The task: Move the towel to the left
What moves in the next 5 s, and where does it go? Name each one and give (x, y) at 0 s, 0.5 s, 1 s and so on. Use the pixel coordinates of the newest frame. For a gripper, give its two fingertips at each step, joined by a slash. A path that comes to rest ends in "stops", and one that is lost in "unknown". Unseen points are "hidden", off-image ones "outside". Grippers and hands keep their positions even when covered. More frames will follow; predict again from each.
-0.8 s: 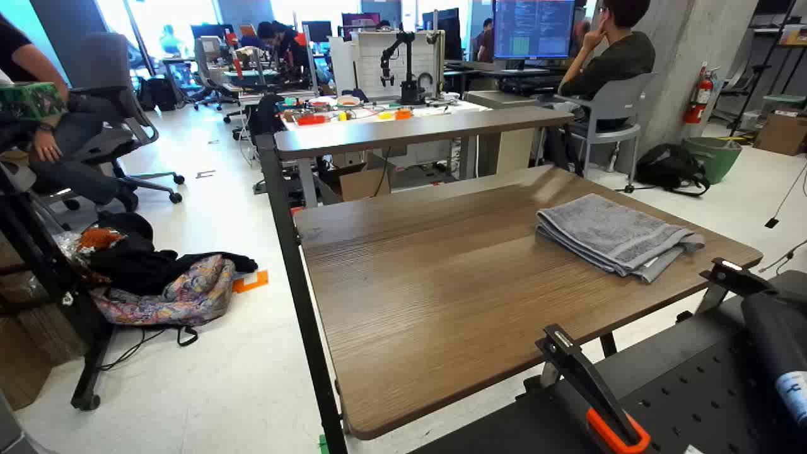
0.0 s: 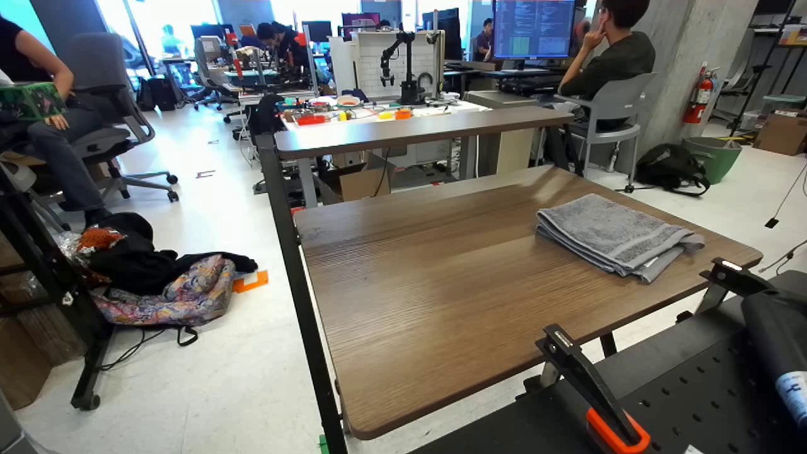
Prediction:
gripper: outside outside outside outside outside outside (694, 16)/(596, 52) (704, 92)/(620, 118) (730, 153)/(649, 171) (720, 191)/(645, 193) (710, 234)/(637, 226)

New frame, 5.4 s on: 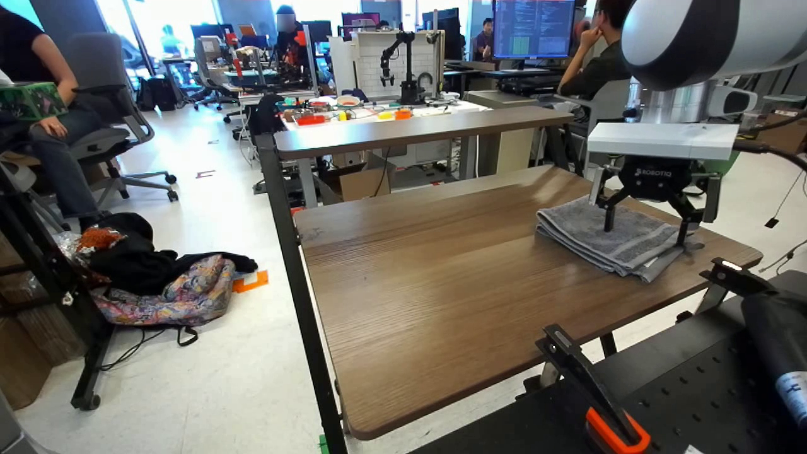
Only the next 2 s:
folded gray towel: (617, 236) (601, 237) (572, 242) (516, 253) (468, 262)
gripper: (679, 243)/(612, 231) (648, 250)/(585, 239) (615, 258)/(554, 248) (562, 277)/(503, 265) (509, 279)/(453, 266)

